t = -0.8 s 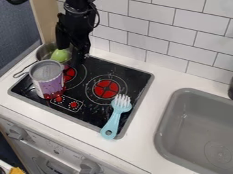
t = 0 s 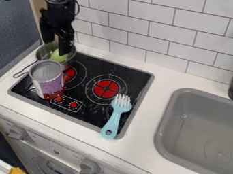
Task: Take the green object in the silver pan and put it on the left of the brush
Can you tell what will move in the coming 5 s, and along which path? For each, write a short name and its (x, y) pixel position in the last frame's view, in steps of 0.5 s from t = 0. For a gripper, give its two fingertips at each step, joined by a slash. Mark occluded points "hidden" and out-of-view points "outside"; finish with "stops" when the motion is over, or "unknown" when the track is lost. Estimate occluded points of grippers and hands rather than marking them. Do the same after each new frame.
green toy pear: (60, 57) (59, 57) (59, 57) (59, 56) (58, 56) (51, 45) (44, 28) (59, 66) (70, 93) (80, 100) (87, 104)
black robot gripper: (64, 54)/(48, 42) (56, 54)/(41, 41) (58, 59)/(44, 47) (60, 62)/(48, 52) (61, 62)/(50, 54) (54, 55)/(42, 45) (45, 41)/(32, 29) (55, 81)/(46, 65) (63, 108)/(58, 90) (75, 114)/(70, 96) (82, 118)/(77, 100)

